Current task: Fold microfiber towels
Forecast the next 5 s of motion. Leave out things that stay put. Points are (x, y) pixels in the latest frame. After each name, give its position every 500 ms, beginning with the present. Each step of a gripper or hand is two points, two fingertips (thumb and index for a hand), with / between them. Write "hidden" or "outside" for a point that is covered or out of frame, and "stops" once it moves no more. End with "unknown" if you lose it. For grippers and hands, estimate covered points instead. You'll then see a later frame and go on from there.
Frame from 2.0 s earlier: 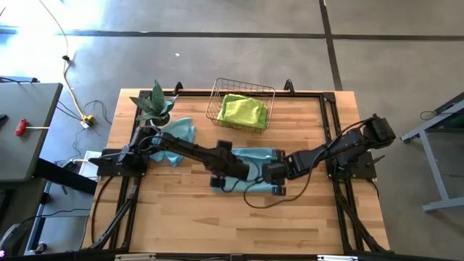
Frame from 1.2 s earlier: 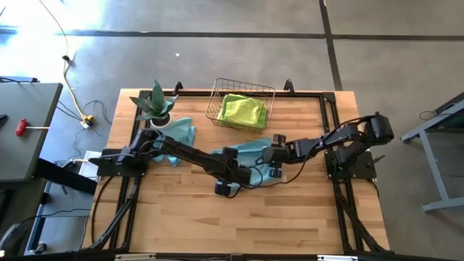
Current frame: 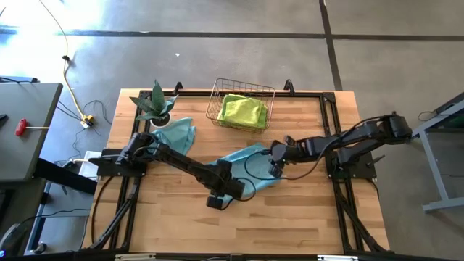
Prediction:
light blue microfiber towel: (244, 172) (244, 172) (248, 176) (250, 179) (251, 178) (251, 178) (251, 178) (251, 178) (252, 179) (255, 178) (257, 178)
robot's left gripper: (222, 183)/(221, 188) (217, 184)/(217, 189) (224, 193)/(224, 199) (230, 193)/(230, 199) (229, 194)/(230, 199) (230, 194)/(230, 199) (230, 194)/(230, 199) (230, 193)/(230, 199) (234, 195)/(234, 201) (230, 199)/(230, 205) (221, 202)/(221, 208)
robot's right gripper: (268, 160)/(270, 155) (268, 163)/(272, 157) (270, 167)/(275, 162) (273, 172)/(277, 168) (277, 173)/(281, 167) (277, 171)/(281, 165) (280, 169)/(285, 164) (277, 177)/(281, 171) (281, 172)/(281, 171) (294, 160)/(294, 160) (278, 170)/(278, 170)

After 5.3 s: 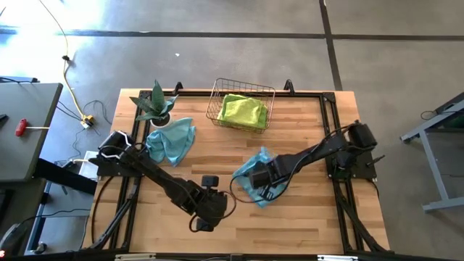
light blue microfiber towel: (259, 178) (252, 185) (249, 188) (246, 187) (245, 186) (241, 184) (237, 185) (234, 189) (231, 194) stops
robot's left gripper: (219, 201)/(218, 207) (216, 204)/(215, 210) (216, 203)/(215, 209) (227, 197)/(227, 203) (232, 188)/(233, 193) (232, 188)/(233, 193) (229, 188)/(230, 193) (227, 195)/(227, 201) (224, 203)/(224, 209) (234, 190)/(235, 196) (239, 187)/(240, 192)
robot's right gripper: (270, 180)/(270, 180) (260, 191)/(260, 191) (255, 192)/(255, 192) (253, 191)/(253, 191) (254, 190)/(254, 190) (240, 189)/(240, 189) (231, 184)/(231, 184) (226, 188)/(228, 181) (242, 192)/(245, 184) (246, 186)/(249, 178) (248, 185)/(250, 177)

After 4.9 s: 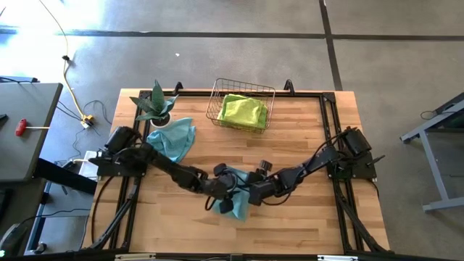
light blue microfiber towel: (233, 194) (234, 195) (232, 193) (231, 192) (231, 191) (230, 192) (231, 192) (231, 192) (231, 191) (231, 186) (233, 181)
robot's left gripper: (239, 186)/(240, 191) (228, 211)/(228, 216) (212, 207)/(212, 213) (204, 193)/(205, 199) (205, 194)/(205, 199) (213, 201)/(213, 209) (202, 189)/(202, 200) (215, 204)/(212, 216) (217, 209)/(214, 220) (231, 198)/(230, 209) (227, 198)/(226, 209)
robot's right gripper: (248, 185)/(250, 177) (247, 184)/(250, 177) (247, 183)/(249, 175) (246, 186)/(248, 178) (246, 192)/(247, 183) (244, 191)/(246, 183) (245, 191)/(247, 182) (237, 209)/(236, 200) (236, 218)/(235, 209) (243, 204)/(242, 196) (245, 205)/(244, 196)

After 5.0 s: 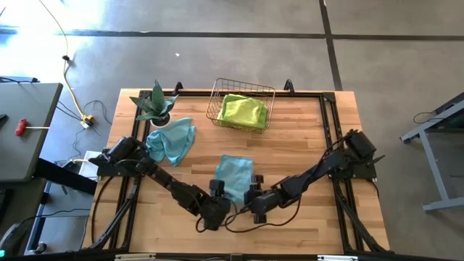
light blue microfiber towel: (233, 181) (233, 181) (234, 181) (235, 181) (236, 171) (238, 158) (240, 145) (242, 130) (245, 115) (242, 108) (240, 104)
hand on the left: outside outside outside outside outside outside outside outside (199, 259)/(201, 249) (194, 252)/(199, 236) (194, 247)/(200, 231)
robot's left gripper: (227, 198)/(226, 209) (224, 195)/(223, 206) (224, 194)/(223, 205) (224, 194)/(223, 199) (224, 195)/(224, 196) (232, 162)/(232, 162) (238, 131)/(238, 131) (236, 104)/(236, 104) (239, 95)/(238, 96) (238, 87)/(238, 87) (237, 88)/(237, 89)
robot's right gripper: (245, 205)/(244, 196) (242, 208)/(242, 200) (243, 208)/(242, 199) (243, 202)/(243, 201) (244, 197)/(244, 197) (248, 168)/(248, 168) (253, 136)/(253, 136) (255, 109)/(255, 109) (257, 97)/(257, 97) (255, 93)/(255, 93) (254, 91)/(254, 90)

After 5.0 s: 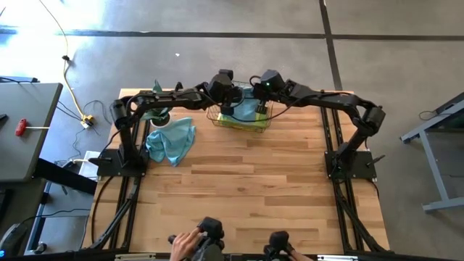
crumpled light blue microfiber towel: (171, 141) (171, 141) (171, 141) (171, 141) (171, 144) (198, 163) (208, 169) stops
hand on the left: (194, 247)/(200, 231) (190, 247)/(193, 230) (179, 254)/(181, 239) outside outside outside outside outside outside outside outside
robot's left gripper: (237, 88)/(237, 89) (232, 80)/(233, 84) (215, 83)/(218, 89) (193, 118)/(196, 123) (172, 140)/(175, 143) (198, 160)/(200, 163) (224, 185)/(224, 189) (212, 193)/(212, 197) (207, 192)/(208, 199) (206, 186)/(209, 196) (204, 185)/(207, 194)
robot's right gripper: (254, 91)/(254, 90) (256, 89)/(260, 81) (263, 88)/(267, 80) (260, 115)/(262, 107) (257, 138)/(258, 129) (259, 156)/(259, 146) (258, 178)/(256, 168) (243, 176)/(242, 166) (237, 170)/(236, 161) stops

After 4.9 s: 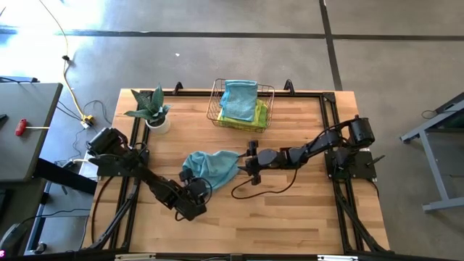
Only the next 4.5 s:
crumpled light blue microfiber towel: (211, 170) (212, 171) (212, 172) (213, 173) (214, 174) (215, 176) (215, 177) (215, 178) (223, 175) (236, 168)
robot's left gripper: (204, 184)/(207, 193) (202, 184)/(204, 191) (210, 192)/(210, 193) (218, 196)/(218, 196) (220, 189)/(220, 190) (223, 191)/(223, 191) (222, 194)/(222, 195) (221, 198)/(221, 198) (218, 196)/(218, 196) (220, 178)/(220, 178)
robot's right gripper: (237, 167)/(236, 158) (237, 167)/(237, 158) (238, 169)/(237, 160) (237, 174)/(235, 165) (238, 183)/(235, 174) (237, 181)/(234, 172) (234, 173)/(233, 165) (235, 170)/(234, 164) (240, 164)/(240, 164) (255, 154)/(255, 154)

